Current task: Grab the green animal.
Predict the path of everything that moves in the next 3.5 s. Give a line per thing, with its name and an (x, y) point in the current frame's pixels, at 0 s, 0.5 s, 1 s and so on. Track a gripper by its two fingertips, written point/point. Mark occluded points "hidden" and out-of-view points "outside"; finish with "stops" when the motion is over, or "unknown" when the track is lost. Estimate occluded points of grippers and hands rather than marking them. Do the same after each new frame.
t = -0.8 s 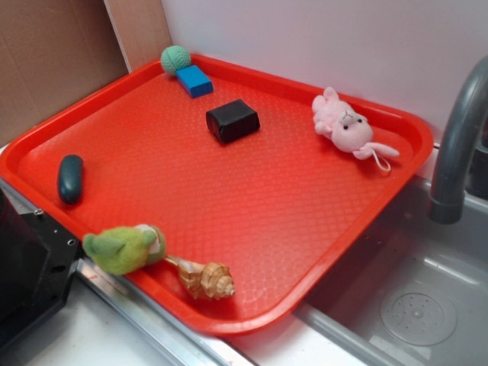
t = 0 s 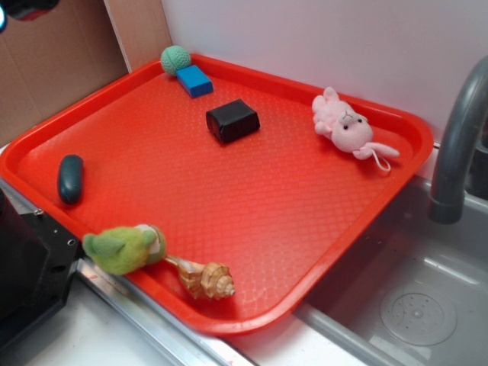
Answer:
green plush animal: (125, 249) (125, 249) (125, 249) (125, 249) (124, 251) (128, 244) (114, 163) (77, 69)
robot's right gripper: (8, 38)/(52, 20) (12, 44)/(55, 20) (57, 116)/(103, 116) (90, 194)/(128, 224) (120, 235)/(153, 269) (136, 245)/(161, 272) (136, 187)/(159, 204) (81, 68)/(102, 80)

